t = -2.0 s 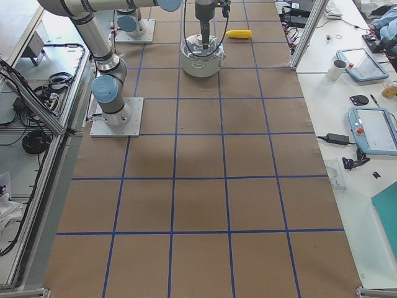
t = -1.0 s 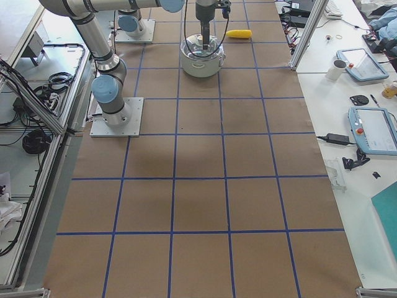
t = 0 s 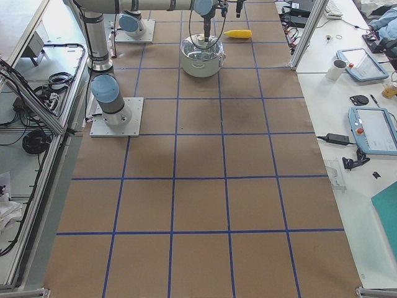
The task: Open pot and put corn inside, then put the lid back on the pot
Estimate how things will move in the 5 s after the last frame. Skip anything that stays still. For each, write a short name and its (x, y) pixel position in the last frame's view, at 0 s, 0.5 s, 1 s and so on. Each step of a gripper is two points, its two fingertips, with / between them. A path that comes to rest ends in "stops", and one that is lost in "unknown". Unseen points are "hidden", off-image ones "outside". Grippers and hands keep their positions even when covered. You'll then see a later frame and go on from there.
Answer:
yellow corn cob: (238, 34) (238, 34) (238, 34) (238, 34) (238, 31) (237, 17) (233, 5) (222, 15) (212, 26) (205, 37) (204, 46)
robot's left gripper: (238, 13)/(236, 20) (238, 20)/(236, 27) (238, 28)/(236, 35) (237, 34)/(236, 40) (237, 37)/(237, 40) (236, 28)/(236, 31) (229, 15)/(229, 15) (218, 25)/(218, 26) (206, 39)/(206, 39) (200, 45)/(200, 46) (200, 48)/(200, 49)
robot's right gripper: (206, 33)/(206, 43) (203, 37)/(203, 46) (203, 38)/(203, 47) (203, 41)/(203, 46) (204, 38)/(204, 43) (205, 31)/(204, 37) (202, 33)/(202, 39) stops

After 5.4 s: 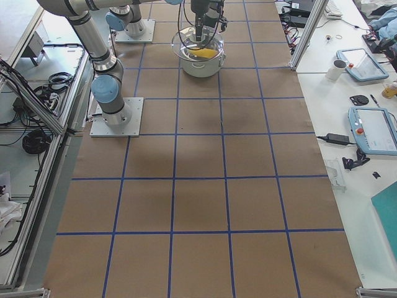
robot's left gripper: (201, 44)/(201, 50) (202, 35)/(202, 44) (212, 6)/(214, 14) outside outside outside outside stops

